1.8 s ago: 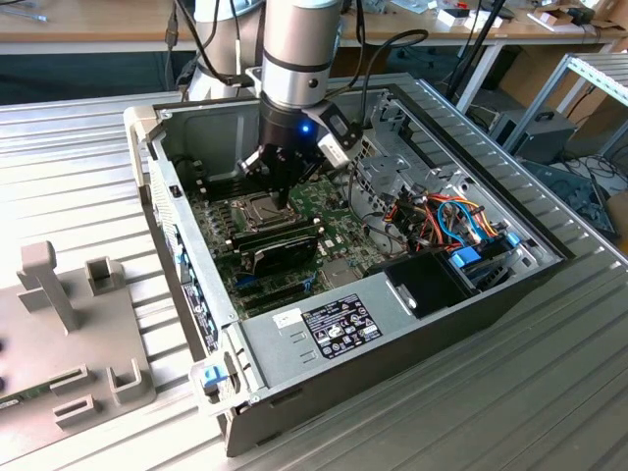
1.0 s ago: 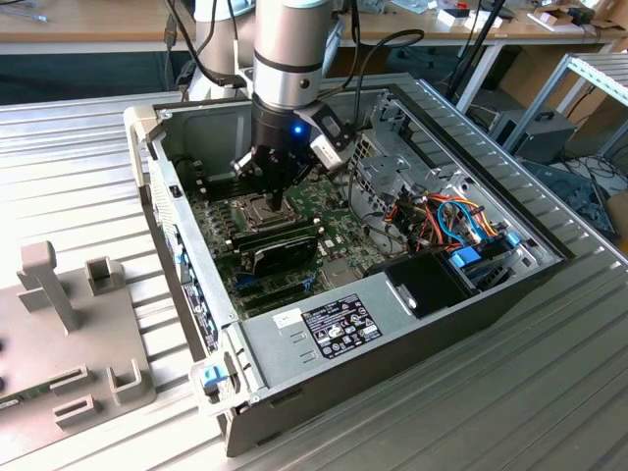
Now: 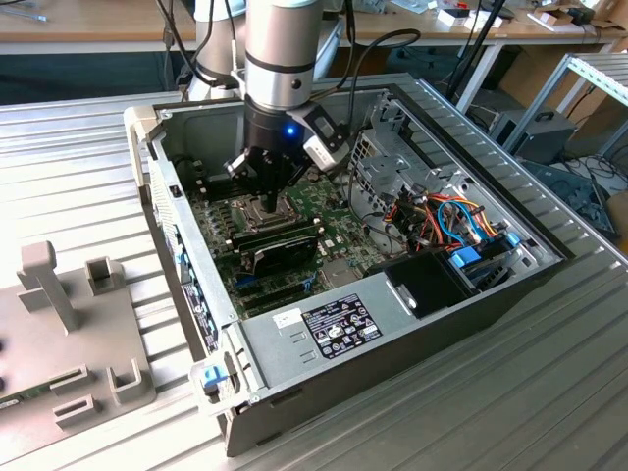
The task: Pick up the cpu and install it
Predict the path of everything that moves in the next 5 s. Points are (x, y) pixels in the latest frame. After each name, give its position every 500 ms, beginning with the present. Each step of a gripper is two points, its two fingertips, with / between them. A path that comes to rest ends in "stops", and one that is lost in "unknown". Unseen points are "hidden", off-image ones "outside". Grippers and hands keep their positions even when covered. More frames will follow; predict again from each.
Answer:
gripper: (270, 207)/(269, 207) (269, 207)/(269, 207) (269, 207)/(269, 207) (268, 208)/(267, 208) (263, 211)/(263, 211) (261, 214)/(261, 214) stops

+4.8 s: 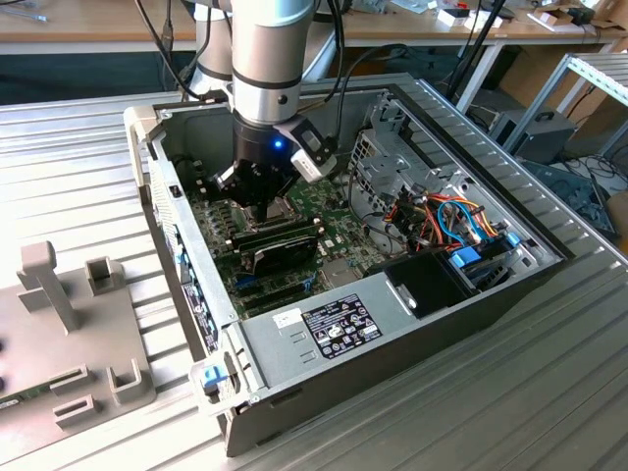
gripper: (260, 217)/(260, 217) (260, 217)/(260, 217) (260, 218)/(259, 218) (257, 221)/(257, 221) (257, 221)/(257, 221) (256, 222)/(255, 222) (253, 224)/(253, 224) stops

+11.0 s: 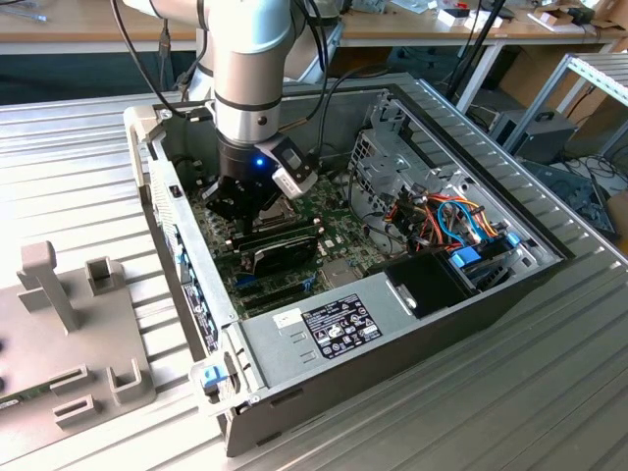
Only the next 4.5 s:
gripper: (247, 229)/(247, 229) (247, 229)/(247, 230) (247, 229)/(247, 230) (247, 229)/(247, 230) (247, 228)/(247, 228) (248, 227)/(247, 227) (248, 226)/(247, 226) (249, 223)/(248, 223) (251, 222)/(250, 222) (260, 220)/(260, 220)

